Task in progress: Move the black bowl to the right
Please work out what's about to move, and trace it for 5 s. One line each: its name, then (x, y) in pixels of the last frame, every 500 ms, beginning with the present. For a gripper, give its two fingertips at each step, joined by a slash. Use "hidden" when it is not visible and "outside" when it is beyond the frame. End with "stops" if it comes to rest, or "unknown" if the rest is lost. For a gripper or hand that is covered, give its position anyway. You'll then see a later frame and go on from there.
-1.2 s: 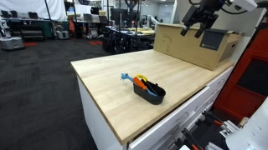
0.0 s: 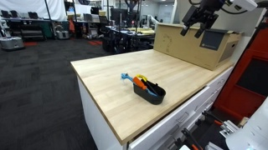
black oval bowl: (149, 93) (149, 93) (149, 93) (149, 93) (149, 93) (149, 93) (151, 91) (154, 87) (155, 82) (155, 76) (154, 75)
blue brush: (137, 84) (137, 84) (137, 84) (137, 84) (137, 84) (137, 84) (138, 84) (140, 81) (142, 78) (144, 75) (144, 73)
orange-handled tool: (142, 85) (142, 85) (142, 85) (142, 85) (142, 85) (142, 85) (142, 84) (145, 81) (147, 77) (148, 73) (148, 71)
yellow and black utensil: (147, 84) (147, 84) (147, 84) (147, 84) (147, 84) (147, 84) (147, 83) (149, 79) (150, 75) (150, 72) (149, 70)
robot gripper: (183, 35)/(197, 37) (173, 48)/(185, 49) (164, 62)/(173, 61) (155, 74)/(162, 72) (148, 82)/(154, 79) (140, 91)/(145, 87) (141, 92)/(144, 89) (145, 88)/(147, 85) (147, 83)/(148, 81) (148, 77)/(149, 76) (148, 75)/(149, 74)

